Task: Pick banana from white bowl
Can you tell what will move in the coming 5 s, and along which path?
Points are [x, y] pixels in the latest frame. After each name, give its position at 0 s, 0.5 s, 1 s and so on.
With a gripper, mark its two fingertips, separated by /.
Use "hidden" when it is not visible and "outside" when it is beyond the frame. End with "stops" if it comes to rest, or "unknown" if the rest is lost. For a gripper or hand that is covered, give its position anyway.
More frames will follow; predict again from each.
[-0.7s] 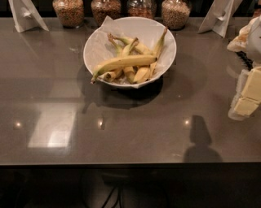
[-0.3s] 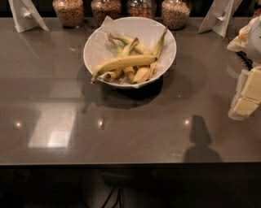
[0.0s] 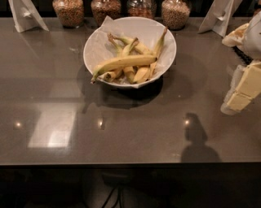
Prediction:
robot gripper: [227, 111]/[224, 42] [206, 95]/[207, 26] [183, 82]/[186, 14] [163, 76]/[164, 10] [150, 70]/[149, 14] [140, 63]/[137, 21] [134, 61]/[131, 29] [129, 62]/[127, 37] [125, 67]/[123, 43] [122, 71]/[119, 48] [120, 74]/[117, 52]

